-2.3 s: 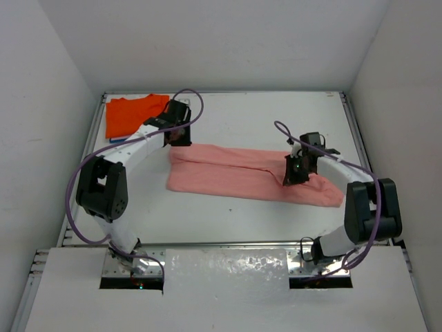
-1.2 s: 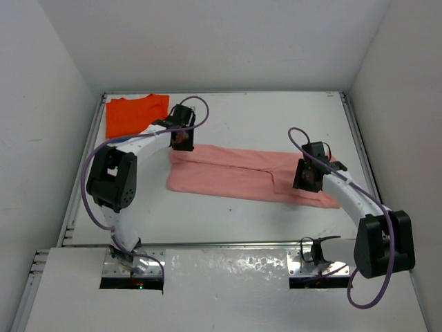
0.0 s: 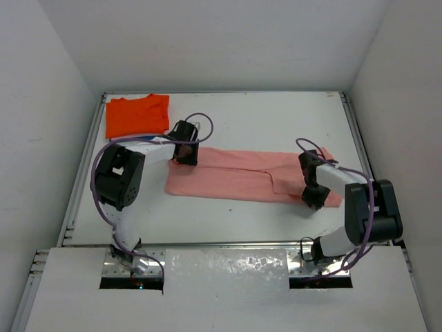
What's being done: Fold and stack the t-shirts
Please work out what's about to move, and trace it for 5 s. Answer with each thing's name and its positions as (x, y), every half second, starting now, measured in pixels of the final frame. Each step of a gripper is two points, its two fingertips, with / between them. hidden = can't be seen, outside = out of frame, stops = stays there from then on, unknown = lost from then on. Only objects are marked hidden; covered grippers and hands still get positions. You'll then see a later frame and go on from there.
pink t-shirt: (254, 176) (250, 173) (245, 164) (245, 164) (245, 164) (245, 164) (248, 165) stops
robot's left gripper: (191, 164)/(196, 164) (188, 175)/(193, 175) (201, 192)/(207, 193) (202, 157)/(208, 157) (189, 163)/(195, 164) (183, 177)/(190, 178) (199, 196)/(205, 197) (225, 208)/(232, 210) (204, 161)/(210, 161) (198, 175)/(204, 177) (195, 188)/(201, 189)
robot's right gripper: (312, 206)/(317, 208) (312, 182)/(318, 184) (307, 147)/(313, 148) (300, 158)/(308, 161) (278, 167)/(286, 171) (289, 160)/(297, 165) (291, 142)/(300, 145) (286, 128)/(295, 131) (282, 143)/(295, 147) (272, 159)/(285, 164) (281, 133)/(292, 138)

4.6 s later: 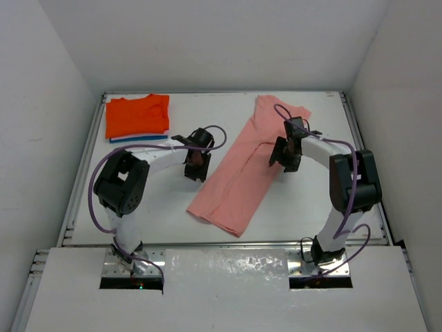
robot's left gripper: (196, 179)/(203, 181) (195, 188)/(201, 189) (200, 191)/(206, 192) (216, 205)/(222, 207) (217, 205)/(224, 206) (202, 176)/(212, 177) (213, 196)/(220, 197) (194, 182)/(199, 181) (187, 176)/(192, 175) (187, 183)/(192, 182) (186, 183)/(192, 183)
robot's right gripper: (272, 165)/(284, 170) (285, 127)/(296, 132) (283, 124)/(294, 128) (263, 117)/(274, 121) (252, 117)/(264, 121) (282, 126)/(296, 131) (268, 192)/(269, 192) (226, 207)/(227, 207) (233, 232)/(233, 232) (221, 216)/(221, 216) (228, 234)/(228, 234)

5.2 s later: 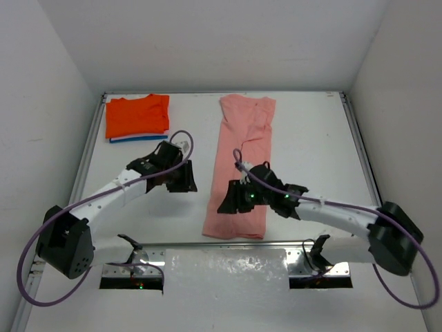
robot's left gripper: (189, 190)/(196, 189) (193, 212)/(202, 212) (195, 222)/(205, 222) (195, 222)/(205, 221) (196, 220)/(205, 220) (196, 220)/(205, 220) (195, 220)/(204, 219) (197, 220)/(205, 219) (196, 225)/(205, 224) (199, 230)/(208, 229) (205, 229)/(207, 229)
robot's right gripper: (218, 210)/(225, 209) (265, 220)/(279, 222) (266, 235)/(279, 236) (261, 227)/(273, 229) (269, 237)/(281, 238) (263, 227)/(275, 228) (264, 234)/(275, 234) (257, 231)/(267, 232) (256, 234)/(264, 235) (259, 236)/(266, 237) (262, 237)/(263, 237)

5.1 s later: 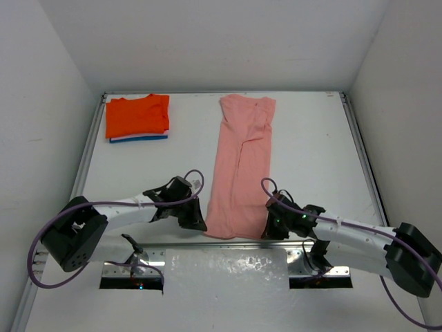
pink t-shirt: (242, 167) (243, 159) (244, 151) (244, 144) (245, 141) stops
robot's left gripper: (205, 229)/(207, 229) (209, 217)/(211, 217) (216, 194)/(217, 194) (216, 153)/(218, 153) (222, 137)/(223, 136) (227, 129)/(227, 128) (221, 132)/(223, 130) (214, 134)/(218, 131) (219, 162)/(223, 159) (221, 160)/(222, 159) (222, 170)/(223, 169)
robot's right gripper: (263, 237)/(263, 237) (268, 234)/(268, 234) (264, 204)/(265, 204) (266, 159)/(266, 159) (271, 144)/(271, 144) (270, 144)/(271, 144) (265, 135)/(271, 139) (263, 129)/(269, 132) (243, 120)/(248, 124) (233, 124)/(238, 127) (218, 132)/(221, 134)

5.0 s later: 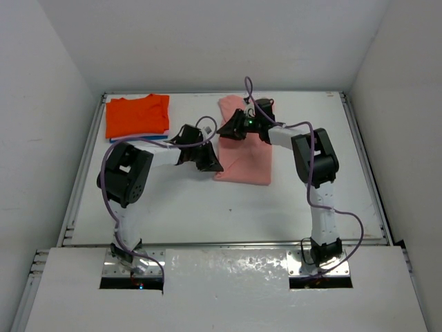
pink t-shirt: (245, 140) (245, 140) (245, 140) (244, 139) (244, 138) (244, 138) (244, 138) (244, 140) (242, 151) (242, 159) (241, 152)
robot's left gripper: (222, 170)/(223, 169) (217, 167)/(223, 165) (213, 161)/(219, 159) (214, 160)/(220, 158) (214, 163)/(220, 161) (207, 172)/(217, 169) (212, 171)/(219, 169) (217, 175)/(218, 175) (215, 187)/(216, 187) (216, 187)/(217, 186) (219, 158)/(220, 157)
robot's right gripper: (218, 132)/(221, 134) (218, 134)/(221, 137) (216, 132)/(219, 135) (213, 133)/(216, 137) (233, 122)/(238, 126) (260, 178)/(269, 181) (261, 181)/(271, 184) (261, 180)/(262, 180) (268, 191)/(268, 191) (274, 195)/(274, 195) (272, 161)/(272, 161)

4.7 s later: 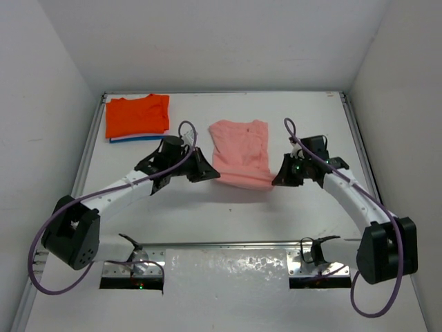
pink t-shirt: (242, 155) (241, 149) (239, 143) stops
robot's left gripper: (218, 175)/(219, 174) (217, 145)/(218, 144) (217, 122)/(218, 121) (203, 123)/(214, 115) (212, 118)/(221, 113) (219, 119)/(227, 115) (211, 119)/(220, 115) (212, 119)/(217, 118) (215, 124)/(221, 122) (218, 124)/(223, 121) (218, 120)/(224, 117)
robot's right gripper: (274, 183)/(274, 183) (269, 148)/(269, 148) (262, 125)/(262, 126) (262, 121)/(269, 125) (257, 124)/(265, 128) (260, 123)/(268, 126) (258, 125)/(264, 129) (257, 124)/(263, 127) (257, 124)/(262, 127) (260, 125)/(261, 126) (263, 129)/(263, 129)

